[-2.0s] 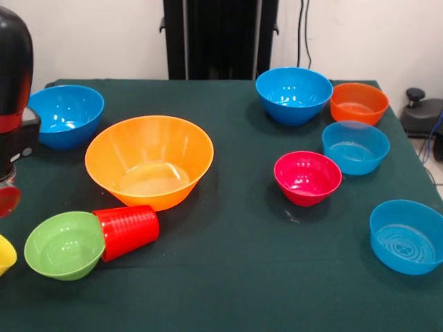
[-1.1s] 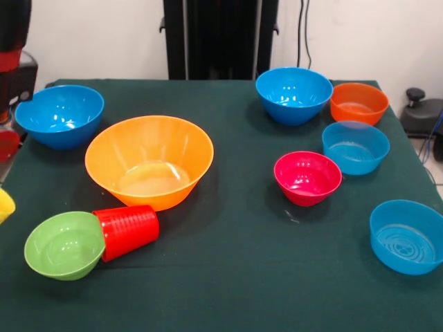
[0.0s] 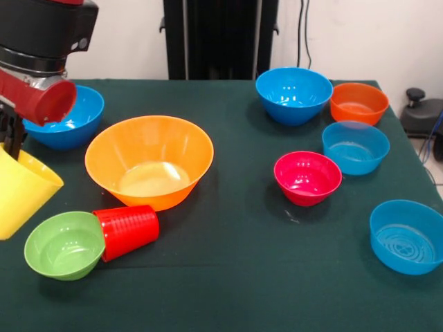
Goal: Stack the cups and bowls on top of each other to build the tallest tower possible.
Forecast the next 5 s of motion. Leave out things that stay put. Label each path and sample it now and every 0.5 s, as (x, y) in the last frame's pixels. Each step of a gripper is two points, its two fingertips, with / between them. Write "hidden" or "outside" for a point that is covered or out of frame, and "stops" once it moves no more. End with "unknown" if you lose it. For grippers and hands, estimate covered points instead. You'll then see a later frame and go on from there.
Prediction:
yellow cup: (17, 191) (34, 180) (36, 167) (51, 163) (87, 164) (126, 162) (143, 154) (154, 150) (151, 152) (146, 147) (140, 134)
robot gripper: (0, 150)/(10, 161) (18, 139)/(32, 148) (21, 129)/(35, 137) (37, 125)/(51, 132) (70, 125)/(85, 129) (108, 126)/(123, 129) (126, 120)/(140, 122) (138, 118)/(150, 120) (135, 120)/(148, 122) (131, 116)/(144, 117) (126, 104)/(139, 105)

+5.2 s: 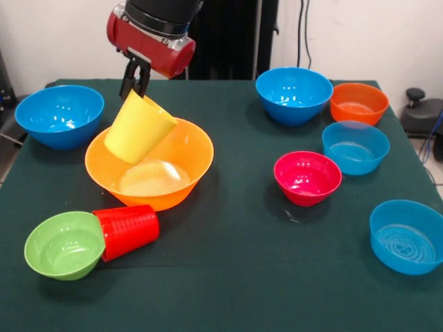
yellow cup: (138, 128) (143, 129) (138, 131) (128, 133) (124, 129) (138, 126) (157, 127) (153, 147) (146, 161) (147, 164) (147, 167)
robot gripper: (125, 98)/(137, 100) (129, 100)/(141, 102) (125, 102)/(137, 104) (116, 105)/(129, 106) (113, 102)/(126, 103) (126, 99)/(139, 100) (145, 99)/(158, 101) (145, 96)/(168, 109) (137, 92)/(168, 113) (114, 90)/(144, 111) (29, 102)/(55, 122)

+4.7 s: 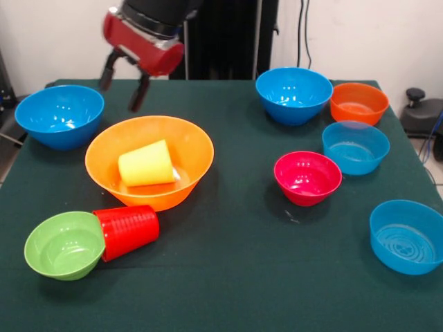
yellow cup: (147, 165) (147, 168) (147, 174) (147, 178) stops
robot gripper: (103, 89)/(133, 110) (7, 108)/(31, 129) (3, 140)/(13, 163) (0, 167)/(0, 192) (0, 178)/(0, 204) (0, 189)/(0, 216) (2, 205)/(31, 234) (38, 225)/(74, 254) (29, 221)/(64, 251) (11, 212)/(43, 242) (10, 209)/(43, 239)

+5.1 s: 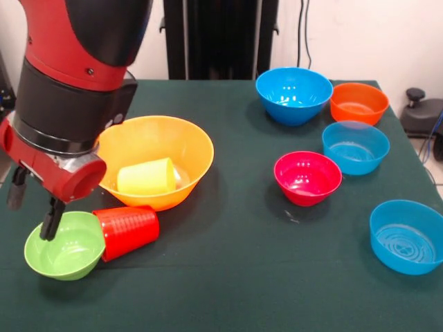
green bowl: (65, 246) (65, 246) (65, 246) (65, 246) (65, 245) (60, 249) (42, 273) (16, 290) (7, 294) (9, 293) (13, 293)
robot gripper: (13, 209)/(46, 239) (45, 225)/(75, 253) (64, 228)/(91, 255) (74, 227)/(100, 252) (71, 229)/(97, 255) (56, 256)/(80, 282) (46, 296)/(72, 324) (38, 312)/(65, 331) (35, 325)/(45, 331) (26, 328)/(33, 331) (18, 326)/(26, 331)

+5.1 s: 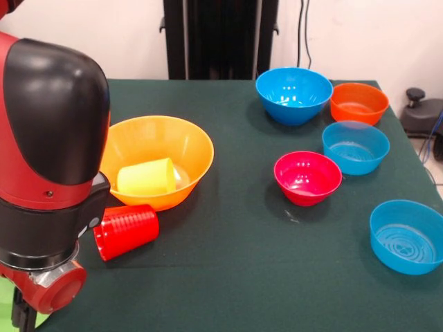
robot gripper: (17, 325)/(25, 331) (9, 320)/(22, 331) (0, 305)/(18, 331) (0, 280)/(6, 313) (0, 240)/(0, 272) (0, 215)/(1, 244) (0, 225)/(8, 256) (0, 230)/(24, 263) (0, 232)/(28, 266) (3, 239)/(32, 271) (10, 254)/(42, 284)

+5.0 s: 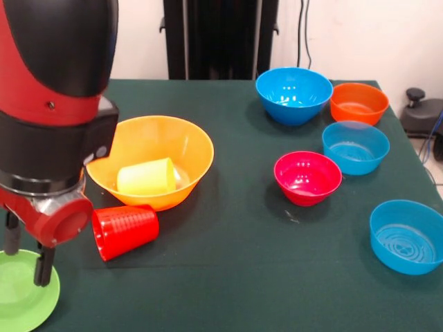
robot gripper: (10, 254)/(42, 284) (23, 272)/(53, 302) (27, 277)/(56, 306) (27, 279)/(56, 308) (33, 281)/(62, 310) (40, 283)/(70, 311) (56, 283)/(88, 310) (76, 274)/(113, 303) (91, 262)/(131, 293) (115, 266)/(158, 301) (143, 276)/(188, 313)

